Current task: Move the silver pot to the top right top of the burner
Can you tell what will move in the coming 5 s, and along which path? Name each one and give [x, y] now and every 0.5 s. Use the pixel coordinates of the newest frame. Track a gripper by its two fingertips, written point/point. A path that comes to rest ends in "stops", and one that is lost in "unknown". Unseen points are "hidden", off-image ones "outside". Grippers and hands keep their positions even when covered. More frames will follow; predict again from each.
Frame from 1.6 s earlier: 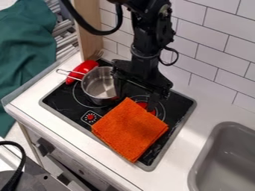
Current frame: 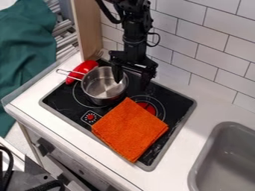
silver pot: [103, 85] [103, 85] [104, 83] [105, 84] [122, 86] [139, 87] [156, 92] [174, 98] [177, 103] stops
red and white toy sushi: [88, 68] [90, 67] [94, 63] [96, 62] stops
black robot gripper: [118, 83]/[143, 91] [118, 88]/[134, 93] [121, 90]/[128, 92] [123, 92]/[130, 94] [141, 95]/[147, 97] [159, 99]/[165, 101] [176, 104]/[183, 107] [193, 110]/[200, 114] [195, 115]/[202, 120] [189, 118]/[201, 124] [180, 116]/[202, 126]

